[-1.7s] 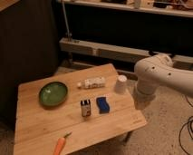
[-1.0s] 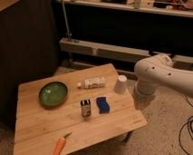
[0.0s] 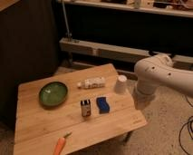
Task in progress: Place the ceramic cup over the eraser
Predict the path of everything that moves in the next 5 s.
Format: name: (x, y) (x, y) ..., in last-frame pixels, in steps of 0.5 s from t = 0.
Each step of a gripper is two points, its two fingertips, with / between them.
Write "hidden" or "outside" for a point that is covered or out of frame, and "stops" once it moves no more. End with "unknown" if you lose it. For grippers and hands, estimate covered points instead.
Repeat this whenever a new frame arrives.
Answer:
robot's right gripper: (134, 106)/(142, 106) (135, 106)/(142, 106) (134, 88)/(141, 88) (134, 65)/(142, 65) (130, 60)/(147, 62) (125, 70)/(145, 72) (122, 69)/(141, 70) (120, 70)/(138, 69) (118, 74)/(136, 73) (118, 74)/(135, 73) (117, 75)/(134, 73)

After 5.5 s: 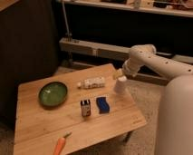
white cup: (121, 85) (121, 85) (121, 85) (121, 85) (121, 84) (118, 82) (108, 93) (102, 92) (96, 92) (92, 99) (89, 100)
robot's right gripper: (114, 78)/(130, 74) (112, 80)/(128, 76) (113, 82)/(128, 78) (117, 81)/(122, 79) (120, 77)/(121, 77) (118, 74)/(119, 74) (108, 84)/(109, 83) (99, 79)/(100, 78) (95, 86)/(95, 85) (91, 90)/(92, 89) (89, 91)/(89, 90)

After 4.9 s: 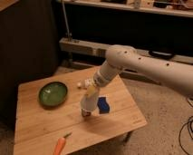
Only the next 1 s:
robot's right gripper: (89, 91)/(90, 90) (87, 92)/(88, 90) (82, 98)/(90, 87)

